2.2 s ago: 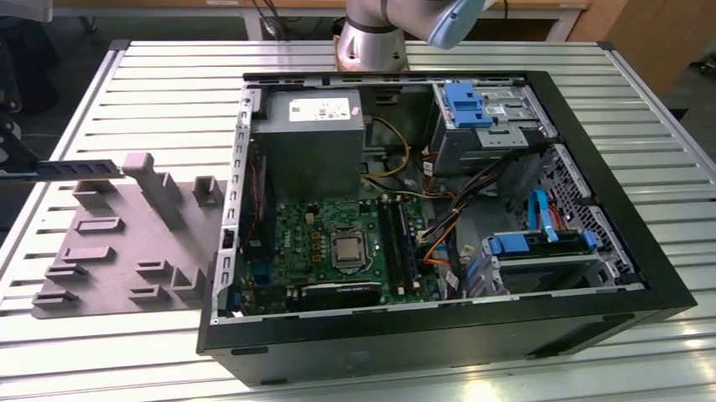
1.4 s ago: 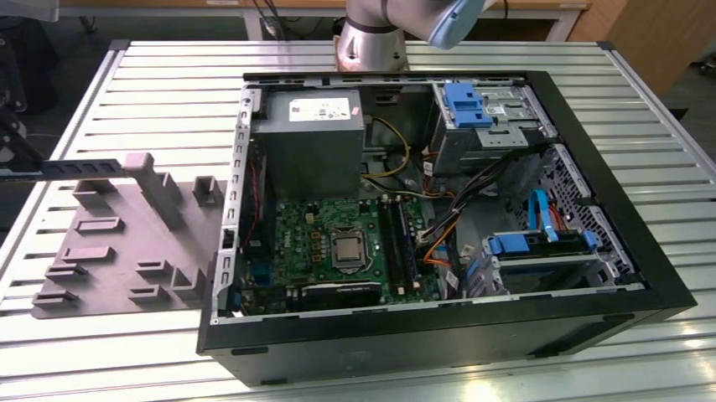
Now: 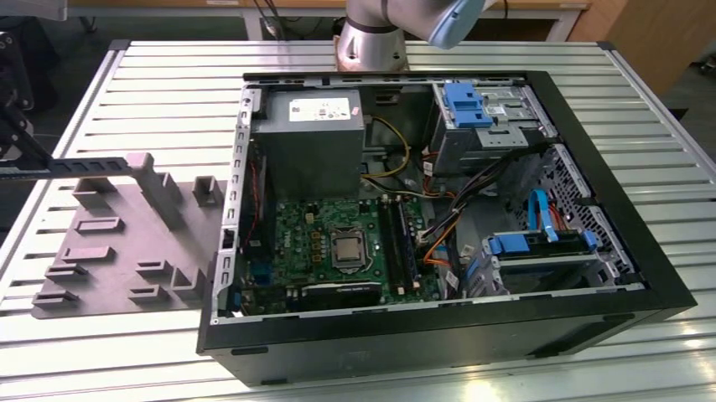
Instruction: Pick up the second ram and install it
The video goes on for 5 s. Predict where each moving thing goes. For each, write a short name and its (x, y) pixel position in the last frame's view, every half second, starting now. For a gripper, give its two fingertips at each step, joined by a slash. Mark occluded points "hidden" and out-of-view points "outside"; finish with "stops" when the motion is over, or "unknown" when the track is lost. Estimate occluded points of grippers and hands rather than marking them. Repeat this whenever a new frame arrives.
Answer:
RAM stick: (51, 169) (56, 169) (60, 168) (64, 168) (69, 167) (73, 167) (78, 167) (83, 166) (88, 166) (92, 166) (97, 166)
gripper: (38, 168)/(38, 169) (42, 167)/(41, 169) (46, 167)/(45, 169) (51, 167)/(51, 168) (57, 167)/(56, 168) (62, 166)/(61, 168) (66, 166)/(65, 168) (71, 166)/(70, 168) (76, 166)/(75, 167) (81, 166)/(80, 167) (86, 165)/(85, 167)

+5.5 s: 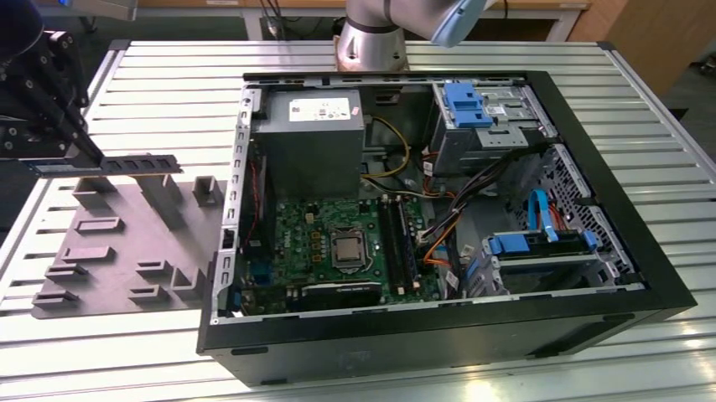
RAM stick: (102, 166) (104, 166) (108, 165) (111, 165) (115, 165) (120, 165) (124, 165) (129, 165) (135, 165) (140, 164) (145, 164)
gripper: (90, 165)/(89, 167) (94, 165)/(93, 167) (97, 165)/(97, 166) (100, 165)/(100, 166) (104, 165)/(104, 166) (109, 164)/(108, 166) (113, 164)/(113, 166) (120, 164)/(120, 165) (125, 164)/(125, 165) (130, 164)/(129, 165) (134, 163)/(134, 165)

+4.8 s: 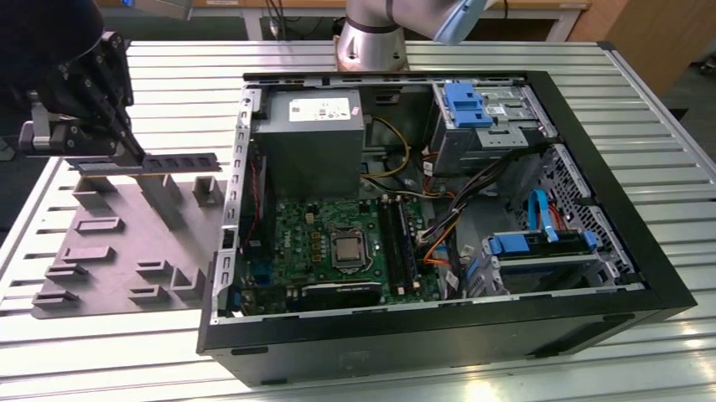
RAM stick: (143, 164) (149, 164) (153, 164) (159, 164) (164, 164) (170, 163) (175, 163) (180, 163) (184, 163) (189, 163) (194, 163)
gripper: (132, 163)/(132, 165) (137, 163)/(137, 165) (142, 163)/(142, 165) (148, 163)/(148, 164) (153, 163)/(153, 164) (158, 162)/(158, 164) (163, 162)/(163, 164) (168, 162)/(168, 163) (174, 162)/(173, 163) (178, 161)/(178, 163) (183, 161)/(182, 163)

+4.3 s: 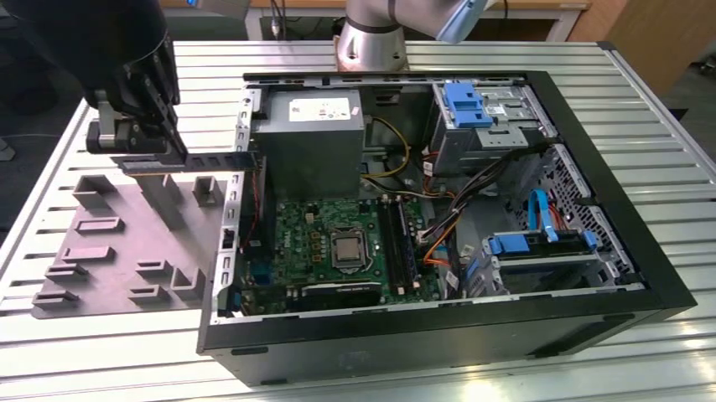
RAM stick: (187, 163) (192, 163) (196, 163) (200, 162) (204, 162) (208, 162) (211, 162) (214, 162) (216, 162) (221, 161) (225, 161)
gripper: (177, 162)/(176, 163) (181, 161)/(181, 163) (185, 161)/(185, 163) (189, 161)/(189, 163) (193, 161)/(193, 162) (197, 161)/(197, 162) (200, 161)/(200, 162) (203, 160)/(203, 162) (207, 160)/(206, 162) (210, 160)/(210, 162) (214, 160)/(214, 162)

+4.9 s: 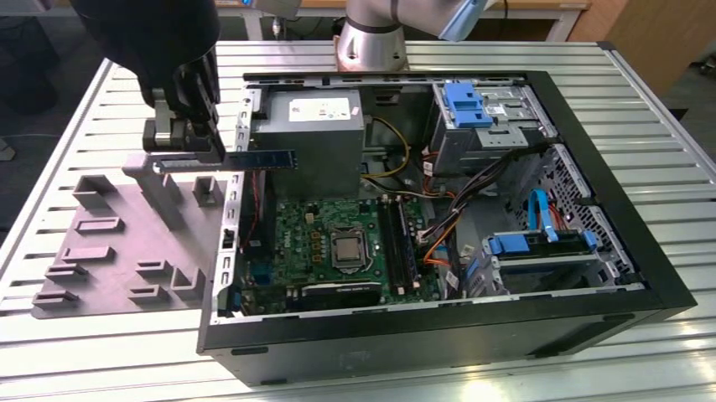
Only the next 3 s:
RAM stick: (224, 161) (228, 161) (232, 161) (236, 161) (240, 161) (244, 161) (247, 161)
gripper: (213, 160)/(213, 162) (218, 160)/(217, 161) (222, 160)/(222, 161) (226, 159)/(226, 161) (230, 159)/(230, 161) (234, 159)/(234, 161) (239, 159)/(239, 160)

